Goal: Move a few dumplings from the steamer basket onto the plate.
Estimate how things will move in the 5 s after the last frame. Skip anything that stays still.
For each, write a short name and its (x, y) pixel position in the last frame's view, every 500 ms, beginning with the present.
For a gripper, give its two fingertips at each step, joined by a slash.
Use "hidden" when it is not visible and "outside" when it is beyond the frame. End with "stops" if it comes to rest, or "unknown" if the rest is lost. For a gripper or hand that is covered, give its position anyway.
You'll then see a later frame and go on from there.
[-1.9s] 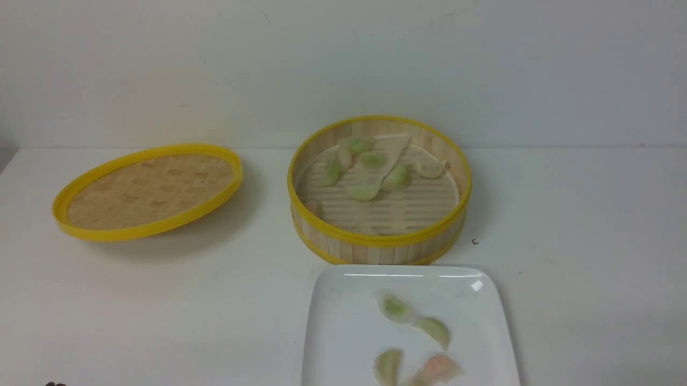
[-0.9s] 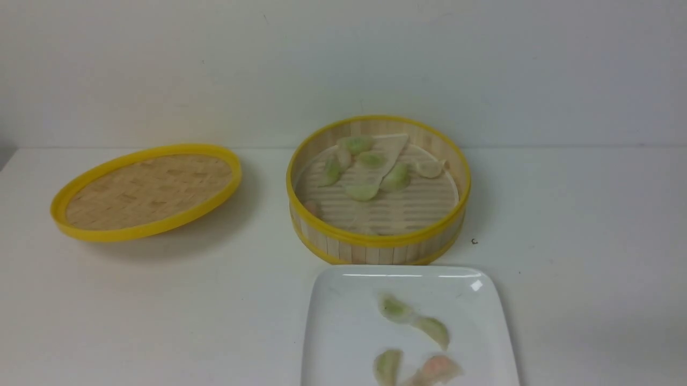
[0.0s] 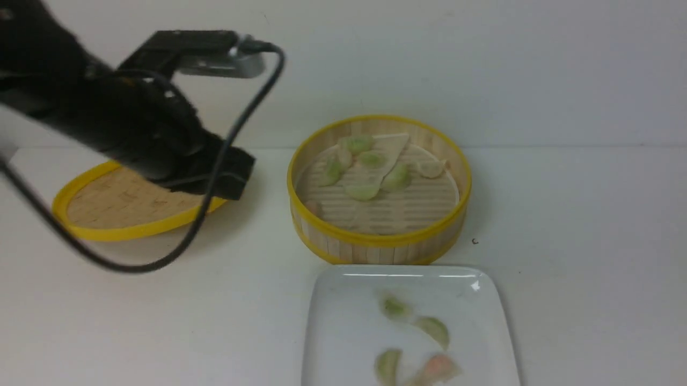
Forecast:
green dumpling: (332, 170) (332, 170) hidden hidden (338, 185) (347, 344) (351, 358) stops
robot's left gripper: (230, 193)/(230, 193) (317, 155)/(317, 155) (319, 169)/(335, 181) (324, 157)/(334, 164) (355, 148)/(368, 155) (355, 329)/(371, 342) (315, 252)/(325, 259) (120, 195)/(120, 195) (43, 204)/(43, 204) (27, 198)/(27, 198) (16, 193)/(16, 193)
robot's right gripper: outside outside outside outside outside outside (618, 234)/(618, 234) (453, 164)/(461, 160) (411, 167)/(431, 152) (417, 173)/(431, 162) (438, 54)/(453, 48)

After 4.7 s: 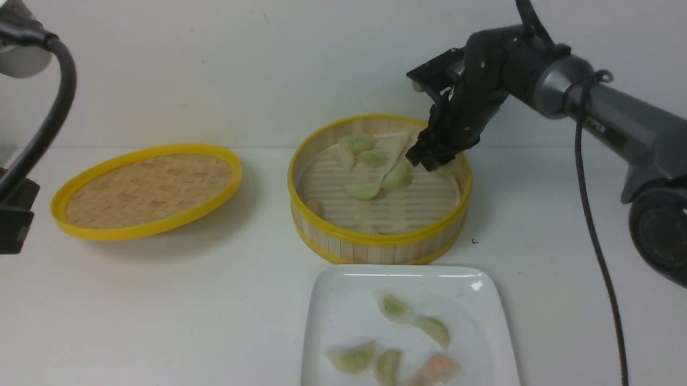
robot's left gripper: (18, 194)/(18, 194) (27, 198)/(27, 198) (63, 208)/(63, 208) (62, 212)/(62, 212) (87, 192)/(87, 192) (137, 215)/(137, 215) (26, 266)/(26, 266) (22, 270)/(22, 270) (47, 379)/(47, 379) outside outside
robot's right gripper: (425, 165)/(435, 158) (467, 54)/(483, 48) (474, 317)/(489, 311) (459, 287)/(490, 275) outside outside stops

